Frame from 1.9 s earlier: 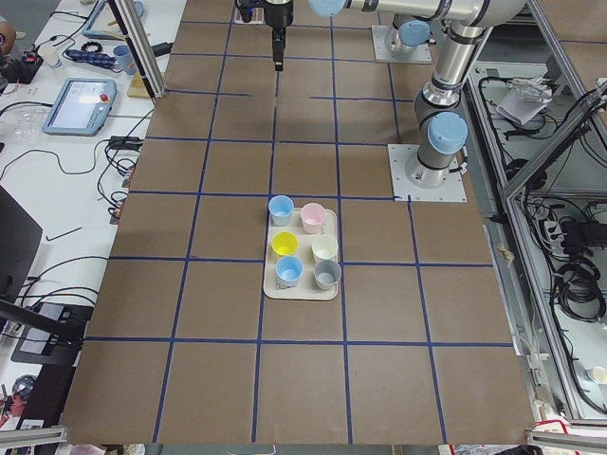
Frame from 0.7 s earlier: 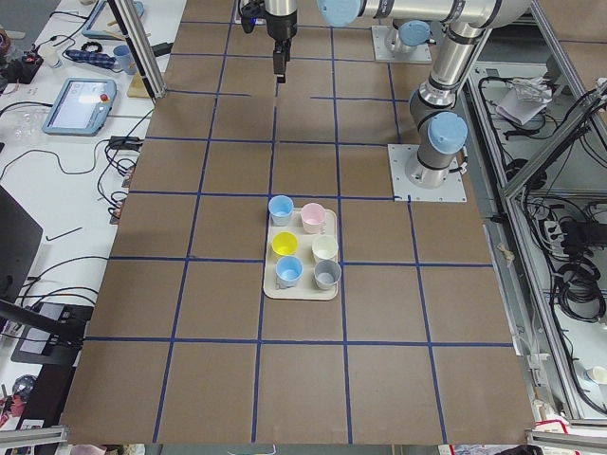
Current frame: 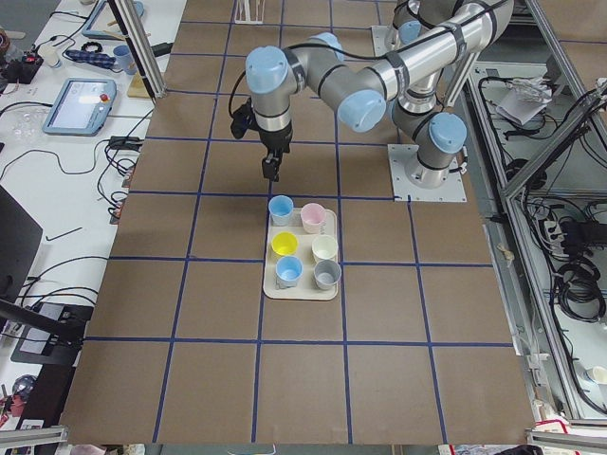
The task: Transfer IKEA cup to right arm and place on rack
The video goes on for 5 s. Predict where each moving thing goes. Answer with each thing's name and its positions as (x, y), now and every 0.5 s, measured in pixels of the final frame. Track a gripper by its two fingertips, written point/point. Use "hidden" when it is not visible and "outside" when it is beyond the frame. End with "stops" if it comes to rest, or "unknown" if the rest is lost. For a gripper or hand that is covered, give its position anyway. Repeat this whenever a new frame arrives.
yellow cup: (285, 246) (285, 246) (285, 246) (285, 246) (285, 246) (285, 246) (285, 246) (284, 244) (282, 233) (279, 222) (277, 206)
robot's left gripper: (276, 180)/(286, 154) (264, 243)/(278, 216) (266, 265)/(279, 239) (273, 268)/(285, 242) (273, 268)/(284, 244) (276, 262)/(283, 246) (277, 261)/(284, 247) (276, 259)/(282, 247) (278, 253)/(279, 252) (275, 250)/(276, 249) (270, 215)/(270, 214)

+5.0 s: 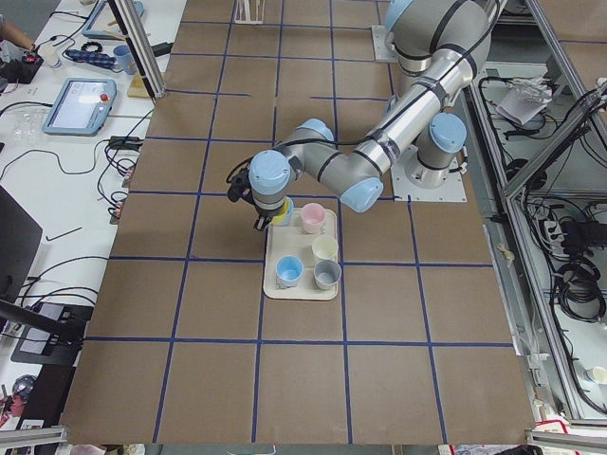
yellow cup: (277, 211) (271, 132) (280, 90) (290, 52) (300, 15) hidden hidden hidden hidden hidden hidden
robot's left gripper: (270, 219)/(270, 219) (271, 146)/(271, 145) (269, 78)/(269, 77) (280, 34)/(280, 33) (300, 19)/(300, 18) (302, 7)/(303, 6) outside stops

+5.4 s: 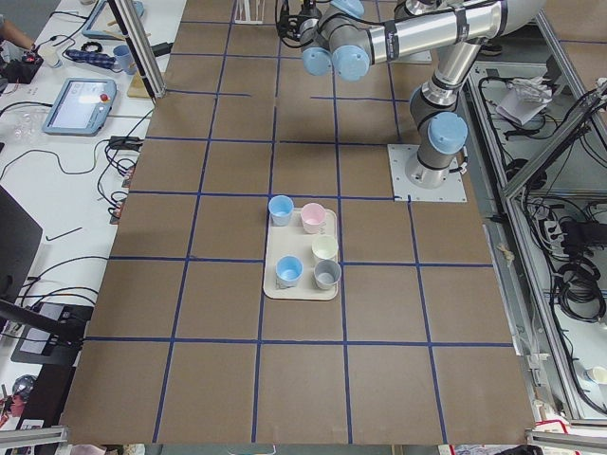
robot's left gripper: (304, 3)/outside (300, 10)/outside (304, 33)/(307, 0) (300, 69)/(300, 39) (287, 83)/(289, 63) (282, 76)/(285, 58) (278, 79)/(279, 59) (277, 75)/(278, 56) (273, 72)/(274, 53) stops
robot's right gripper: outside outside outside outside/(301, 4) outside/(300, 1) outside outside outside outside outside outside

